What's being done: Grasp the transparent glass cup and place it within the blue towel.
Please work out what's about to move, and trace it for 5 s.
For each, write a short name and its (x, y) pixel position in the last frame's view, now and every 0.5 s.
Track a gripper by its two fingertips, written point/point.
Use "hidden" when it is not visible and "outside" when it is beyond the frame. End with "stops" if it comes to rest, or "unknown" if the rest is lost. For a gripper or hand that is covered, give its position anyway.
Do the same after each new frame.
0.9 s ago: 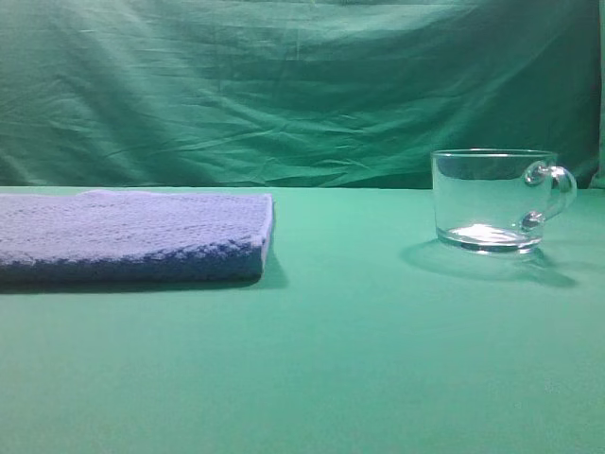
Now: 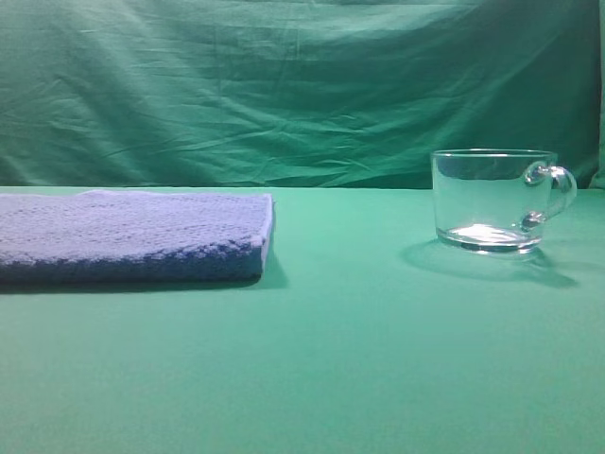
transparent glass cup: (497, 200) (497, 200) (497, 200) (497, 200) (497, 200) (489, 198) (480, 197) (406, 154) (201, 89) (87, 174) (87, 176)
black robot gripper: outside outside outside outside outside outside (518, 217)/(545, 216) (446, 161)/(467, 161) (232, 91)/(253, 94) (121, 175)/(141, 174) outside

